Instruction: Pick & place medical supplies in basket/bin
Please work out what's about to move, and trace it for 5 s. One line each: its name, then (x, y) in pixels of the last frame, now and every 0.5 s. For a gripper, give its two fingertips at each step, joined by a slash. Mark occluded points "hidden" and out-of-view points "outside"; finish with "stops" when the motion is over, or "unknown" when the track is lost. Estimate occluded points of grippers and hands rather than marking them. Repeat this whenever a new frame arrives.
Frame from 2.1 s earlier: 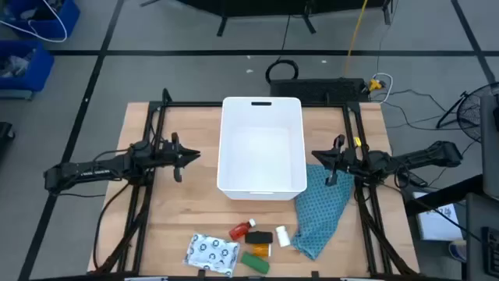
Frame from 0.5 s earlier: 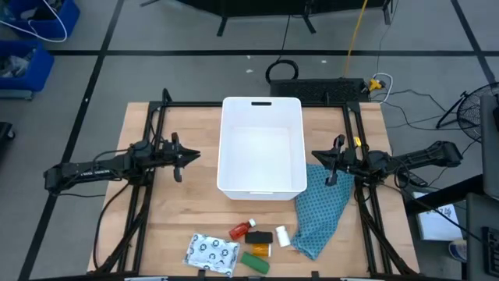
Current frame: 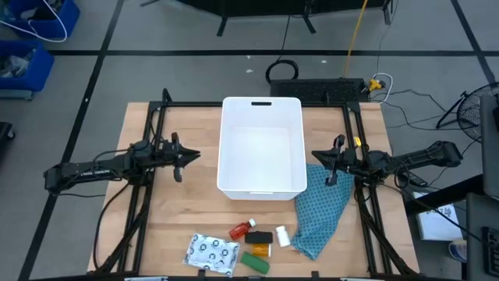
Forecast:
robot's left gripper: (200, 152)/(201, 155) (200, 152)/(201, 155) (200, 153)/(201, 155) (200, 150)/(200, 152) (196, 138)/(197, 140) (195, 137)/(196, 139) (198, 143)/(199, 145) (197, 141)/(198, 143) stops
robot's right gripper: (312, 152)/(312, 152) (312, 152)/(312, 152) (313, 152)/(313, 152) (314, 151)/(314, 151) (327, 153)/(327, 153) (294, 180)/(295, 175) (284, 231)/(288, 218) (276, 239)/(282, 225) (273, 240)/(278, 226) (287, 229)/(292, 221) (286, 233)/(292, 225)

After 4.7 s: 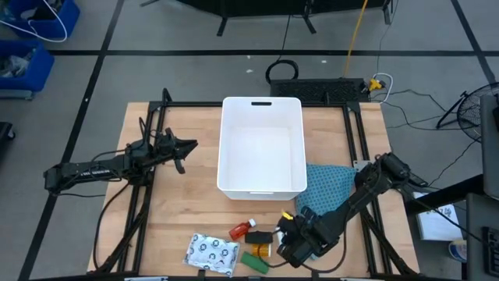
white pill bottle: (283, 236) (283, 236) (283, 236) hidden (284, 230) (285, 199) hidden hidden hidden hidden hidden
robot's right gripper: (283, 236)/(288, 228) (283, 234)/(292, 224) (277, 239)/(288, 227) (282, 242)/(291, 229) (287, 243)/(291, 235) (277, 227)/(277, 216) (284, 115)/(287, 105) (261, 137)/(259, 130) (262, 149)/(259, 143) (263, 144)/(260, 132) (275, 118)/(278, 103)

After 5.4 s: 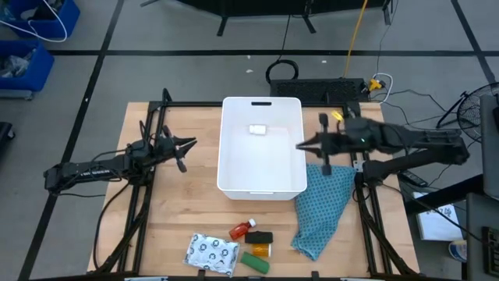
red bottle with white cap: (242, 229) (242, 229) (242, 229) (242, 229) (242, 229) (242, 229) (242, 229) (241, 228) (241, 227) (226, 221) (194, 181)
robot's left gripper: (196, 138)/(197, 141) (194, 135)/(196, 138) (203, 151)/(203, 151) (214, 191)/(214, 191) (227, 212)/(229, 221) (232, 218)/(238, 237) (237, 219)/(242, 238) (239, 221)/(242, 242) (236, 223)/(236, 231) (228, 217)/(227, 228) (192, 166)/(193, 176)
robot's right gripper: (298, 147)/(298, 146) (304, 163)/(304, 163) (309, 163)/(309, 163) (308, 164)/(308, 164) stops

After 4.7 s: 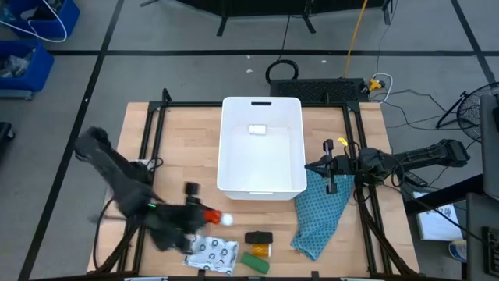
red bottle with white cap: (216, 217) (179, 158) (182, 144) (216, 121) (271, 128) (273, 143) (272, 149) (271, 151) stops
robot's left gripper: (214, 208)/(213, 218) (184, 153)/(185, 162) (185, 142)/(188, 150) (219, 117)/(222, 126) (269, 127)/(270, 134) (272, 138)/(272, 145) (268, 146)/(268, 152) (266, 150)/(267, 156) (264, 141)/(265, 156) (265, 128)/(263, 145) (220, 142)/(220, 143)

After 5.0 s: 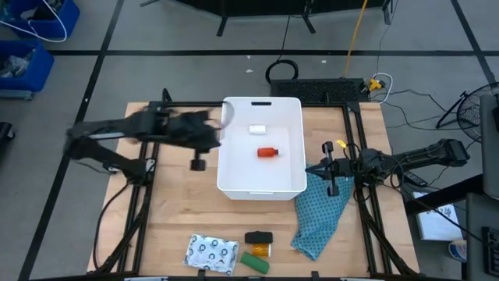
robot's left gripper: (220, 142)/(220, 143) (202, 147)/(202, 147) (203, 156)/(203, 156) stops
robot's right gripper: (306, 168)/(306, 168) (306, 168)/(306, 168) (306, 168)/(306, 168) (307, 169)/(307, 169) (306, 160)/(306, 160) (267, 197)/(266, 193) (248, 236)/(247, 220) (245, 238)/(244, 225) (247, 242)/(247, 227) (247, 245)/(248, 229) (246, 238)/(246, 231)

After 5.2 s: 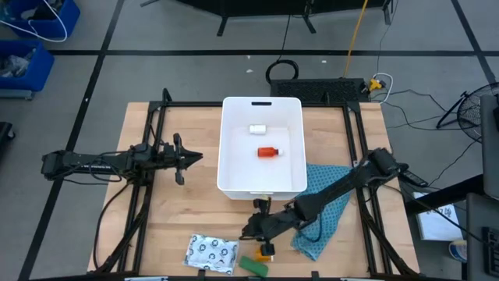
black bandage roll: (255, 232) (282, 201) (312, 175) (323, 167) (323, 159) (308, 147) (281, 138) (260, 132) (258, 141) (257, 150) (257, 153)
robot's right gripper: (245, 234)/(244, 229) (275, 211)/(273, 205) (313, 174)/(312, 168) (320, 171)/(320, 165) (323, 163)/(322, 157) (300, 133)/(301, 127) (264, 123)/(265, 119) (252, 133)/(252, 129) (249, 149)/(247, 146) (249, 160)/(247, 157) (249, 162)/(247, 157)

